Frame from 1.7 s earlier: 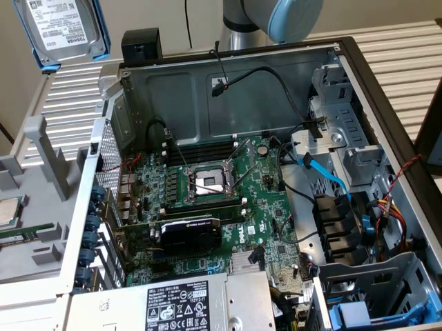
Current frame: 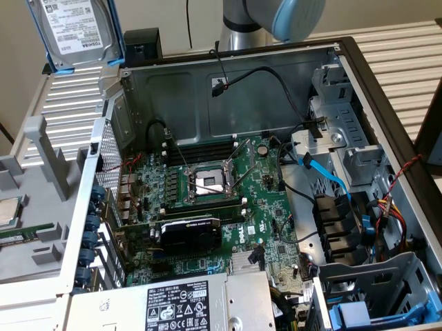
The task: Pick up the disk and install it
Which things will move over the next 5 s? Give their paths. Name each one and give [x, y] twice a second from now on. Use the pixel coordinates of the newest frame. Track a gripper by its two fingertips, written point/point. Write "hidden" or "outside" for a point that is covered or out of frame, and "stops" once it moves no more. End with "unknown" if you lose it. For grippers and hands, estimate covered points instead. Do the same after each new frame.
hard drive in blue caddy: [71, 6] [74, 7] [76, 8] [79, 10] [89, 10] [101, 11] [110, 11] [119, 12] [131, 15] [145, 17] [160, 18]
black two-finger gripper: outside outside outside [47, 4]/[53, 1] [58, 7]/[63, 2] [72, 8]/[77, 3] [83, 8]/[87, 3] [90, 12]/[94, 6] [102, 17]/[106, 10] [117, 20]/[120, 13] [131, 23]/[134, 15]

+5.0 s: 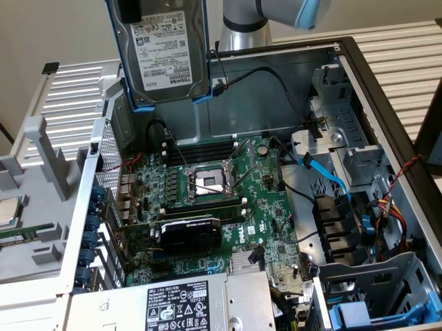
hard drive in blue caddy: [160, 18] [173, 18] [183, 20] [189, 21] [200, 25] [207, 29] [216, 34] [229, 37] [249, 36] [270, 35] [295, 35]
black two-finger gripper: [131, 23]/[134, 15] [147, 22]/[148, 15] [157, 23]/[158, 16] [164, 26]/[165, 18] [176, 29]/[177, 21] [182, 35]/[183, 27] [191, 41]/[191, 32] [203, 45]/[203, 36] [223, 44]/[222, 35] [246, 43]/[243, 34] [271, 43]/[267, 34]

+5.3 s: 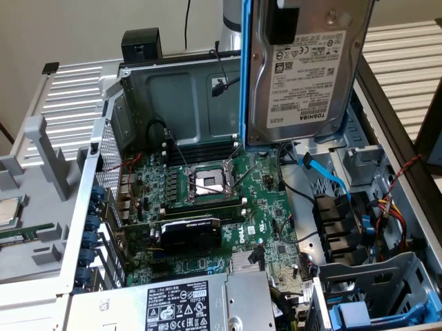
hard drive in blue caddy: [307, 36] [320, 37] [328, 39] [334, 41] [343, 43] [353, 44] [363, 46] [372, 50] [381, 57] [391, 67] [402, 79]
black two-finger gripper: [282, 43]/[278, 34] [296, 45]/[291, 36] [304, 47]/[299, 37] [308, 48]/[303, 39] [318, 51]/[312, 41] [327, 53]/[322, 43] [337, 56]/[331, 46] [346, 61]/[340, 50] [355, 70]/[348, 58] [364, 81]/[357, 69] [376, 94]/[368, 81]

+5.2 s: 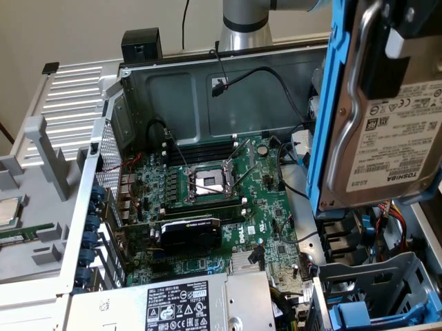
hard drive in blue caddy: [406, 84] [417, 94] [427, 103] [434, 110] [434, 110] [434, 111] [433, 117] [430, 129] [427, 141] [423, 153] [420, 164]
black two-finger gripper: [381, 99]/[372, 85] [398, 104]/[388, 90] [415, 109]/[404, 95] [426, 114]/[414, 99] [426, 114]/[414, 99] [426, 115]/[414, 100] [424, 121]/[412, 106] [420, 135]/[409, 120] [416, 149]/[405, 133] [412, 163]/[401, 146] [408, 175]/[398, 159]

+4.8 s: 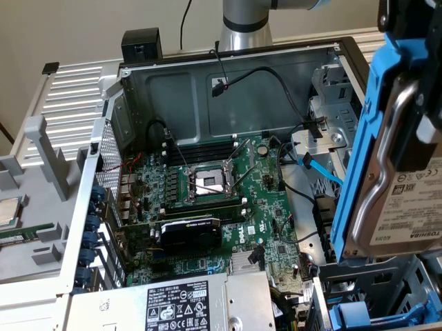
hard drive in blue caddy: [421, 160] [418, 170] [415, 181] [412, 191] [409, 201] [406, 206] [404, 206] [402, 206] [400, 207] stops
black two-finger gripper: [410, 171]/[399, 154] [406, 182]/[396, 165] [403, 193]/[393, 176] [399, 204]/[390, 187] [396, 216]/[387, 198] [393, 220]/[385, 202] [392, 220]/[383, 202] [390, 220]/[382, 202] [388, 220]/[380, 202] [388, 222]/[380, 204] [389, 224]/[381, 206]

